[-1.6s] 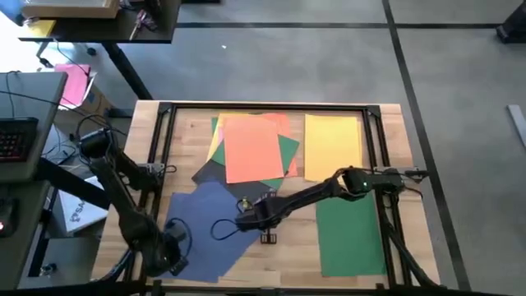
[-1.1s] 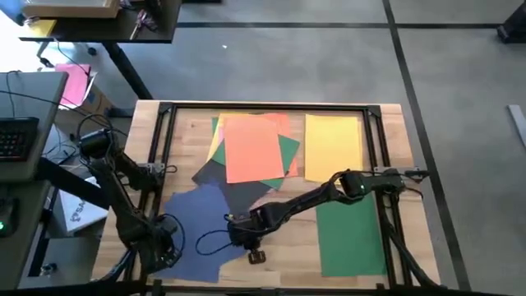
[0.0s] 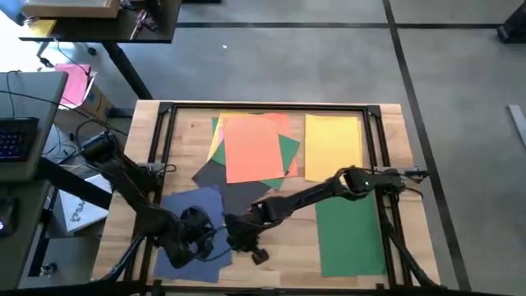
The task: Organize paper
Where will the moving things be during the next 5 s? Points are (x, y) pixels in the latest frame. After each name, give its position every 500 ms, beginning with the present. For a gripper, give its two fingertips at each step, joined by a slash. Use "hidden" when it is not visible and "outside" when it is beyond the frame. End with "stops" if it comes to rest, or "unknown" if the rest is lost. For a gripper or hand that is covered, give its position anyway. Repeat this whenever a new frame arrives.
blue paper sheet: (195, 228) (193, 231) (192, 234) (192, 234) (193, 235) (199, 240) (201, 242) stops
second blue paper sheet: (188, 237) (188, 237) (188, 237) (188, 237) (190, 238) (197, 242) (200, 243) stops
green paper sheet: (256, 152) (256, 152) (256, 152) (256, 152) (256, 150) (258, 143) stops
black paper sheet: (236, 177) (236, 177) (236, 177) (236, 177) (236, 174) (239, 165) (240, 162) stops
left gripper: (198, 213)/(192, 211) (213, 228)/(207, 225) (223, 239)/(218, 235) (216, 236)/(211, 232) (205, 219)/(200, 217) (211, 223)/(206, 220) (203, 214)/(198, 212) (194, 205)/(189, 203) stops
right gripper: (223, 217)/(227, 214) (233, 220)/(237, 216) (240, 219)/(244, 215) (239, 201)/(243, 197) (241, 172)/(245, 169) (244, 166)/(248, 163) (246, 182)/(249, 178) (247, 197)/(250, 194) stops

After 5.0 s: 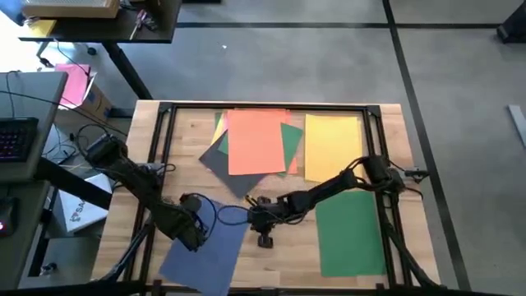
left gripper: (194, 203)/(189, 201) (189, 212)/(184, 210) (185, 220)/(180, 218) (182, 227)/(177, 224) (186, 225)/(181, 223) (189, 226)/(184, 224) (190, 227)/(185, 224) (188, 226)/(184, 224) stops
right gripper: (245, 200)/(248, 197) (244, 200)/(248, 196) (244, 199)/(247, 196) (243, 199)/(246, 196) (242, 198)/(245, 195) (242, 197)/(245, 194) (243, 199)/(247, 196) (242, 196)/(247, 192) (241, 193)/(247, 188) (240, 190)/(247, 184) (235, 196)/(241, 190)

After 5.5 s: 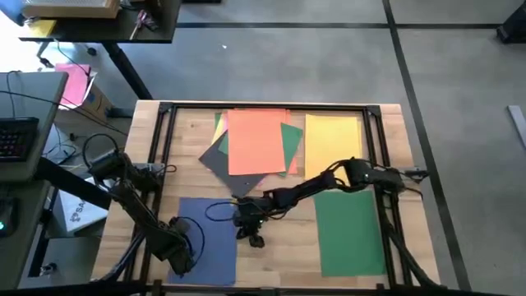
left gripper: (184, 224)/(179, 222) (184, 224)/(179, 222) (184, 224)/(179, 222) (184, 224)/(179, 222) (184, 224)/(179, 222) (184, 224)/(179, 222) (184, 224)/(179, 222) (184, 224)/(179, 222) (183, 219)/(178, 216) (185, 213)/(180, 210) (190, 207)/(185, 205)
right gripper: (231, 202)/(234, 196) (228, 192)/(231, 186) (225, 182)/(228, 176) (224, 175)/(227, 169) (224, 171)/(227, 167) (226, 173)/(228, 169) (227, 175)/(230, 171) (229, 178)/(232, 174) (232, 188)/(234, 185) stops

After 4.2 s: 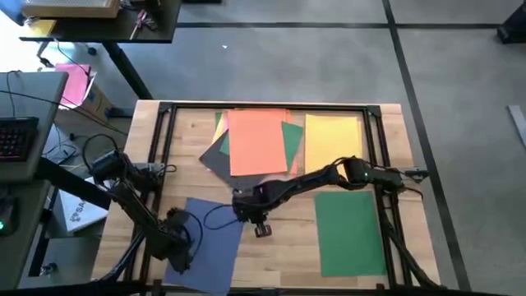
blue paper sheet: (205, 244) (206, 244) (206, 244) (206, 243) (209, 244) (211, 245) (205, 242) (197, 238) (193, 235) stops
second blue paper sheet: (205, 244) (206, 244) (206, 244) (206, 243) (209, 244) (211, 245) (205, 242) (197, 238) (193, 235) stops
left gripper: (182, 216)/(178, 214) (187, 211)/(182, 208) (192, 205)/(187, 203) (196, 200)/(192, 197) (204, 211)/(199, 209) (212, 223)/(207, 221) (207, 222)/(202, 220) (199, 219)/(194, 216) (202, 217)/(197, 215) (209, 216)/(204, 214) (210, 215)/(205, 212)
right gripper: (233, 192)/(235, 189) (232, 192)/(235, 188) (231, 191)/(234, 187) (230, 191)/(233, 187) (242, 196)/(246, 192) (255, 201)/(258, 196) (268, 198)/(271, 193) (281, 193)/(284, 188) (274, 179)/(276, 174) (270, 178)/(274, 173) (271, 173)/(275, 169)

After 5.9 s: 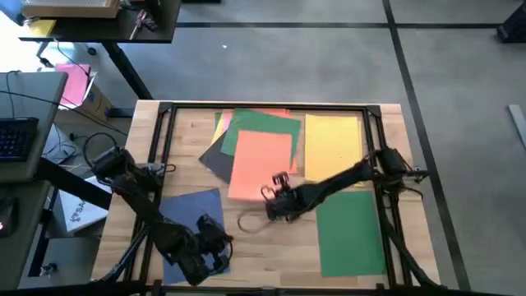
orange paper sheet: (261, 166) (272, 226) (270, 232) (270, 233) (270, 233) (270, 236) stops
left gripper: (219, 234)/(215, 230) (226, 236)/(222, 232) (233, 237)/(228, 233) (240, 234)/(235, 230) (214, 221)/(209, 218) (205, 226)/(201, 223) (205, 228)/(201, 225) (206, 229)/(201, 226) (208, 226)/(203, 223) (209, 225)/(204, 222) (205, 227)/(200, 224)
right gripper: (269, 198)/(272, 194) (285, 257)/(288, 252) (286, 262)/(289, 258) (285, 262)/(288, 257) (279, 222)/(281, 217) (280, 224)/(283, 220) (278, 225)/(280, 220) (277, 221)/(280, 216) (287, 194)/(289, 189) (295, 173)/(296, 167) (294, 173)/(295, 167)

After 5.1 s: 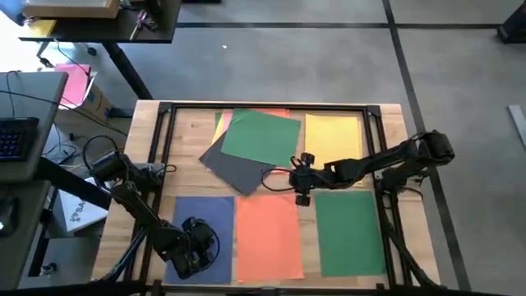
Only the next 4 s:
left gripper: (205, 228)/(200, 224) (202, 224)/(197, 221) (202, 223)/(198, 220) (204, 223)/(200, 219) (206, 222)/(201, 219) (207, 222)/(202, 219) (215, 209)/(211, 205) (228, 187)/(226, 182) (241, 165)/(240, 159)
right gripper: (293, 173)/(295, 167) (290, 168)/(292, 162) (288, 166)/(289, 160) (286, 164)/(288, 159) (285, 163)/(286, 158) (283, 162)/(285, 157) (285, 162)/(286, 157) (288, 163)/(290, 157) (292, 163)/(294, 158)

